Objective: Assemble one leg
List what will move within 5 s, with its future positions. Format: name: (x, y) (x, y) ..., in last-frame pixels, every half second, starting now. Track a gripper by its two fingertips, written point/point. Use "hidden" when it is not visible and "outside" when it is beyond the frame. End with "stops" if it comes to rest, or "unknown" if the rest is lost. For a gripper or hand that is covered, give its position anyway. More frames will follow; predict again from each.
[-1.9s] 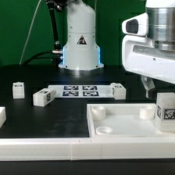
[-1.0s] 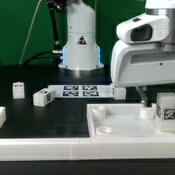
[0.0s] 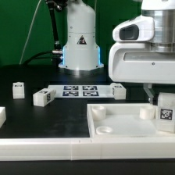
gripper: (159, 105)/outside (161, 103)/(173, 108) (168, 103)/(173, 108) (167, 100)/outside (159, 100)/outside (155, 104)/outside (152, 107)/outside (160, 107)/outside (159, 106)/outside (164, 105)/outside (168, 104)/(173, 109)

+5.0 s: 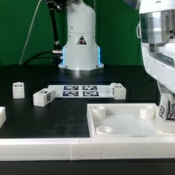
gripper: (168, 104)/(173, 109) (163, 102)/outside (157, 103)/outside (152, 108)/outside (158, 109)/outside (160, 109)/outside (158, 108)/(173, 110) (159, 107)/(172, 111) (163, 106)/(168, 111) (161, 103)/(171, 113) (154, 103)/outside

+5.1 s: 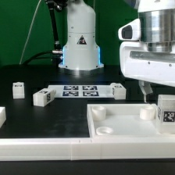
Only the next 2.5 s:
white table leg with tags: (168, 115) (168, 115) (168, 115) (162, 114) (154, 114) (149, 114)
white square tabletop: (131, 125) (131, 125) (131, 125) (128, 124) (122, 122) (119, 121)
gripper: (153, 103)/outside (150, 107)/outside (145, 110)/outside (155, 110)/(172, 110) (152, 109)/(168, 111) (137, 107)/(152, 111)

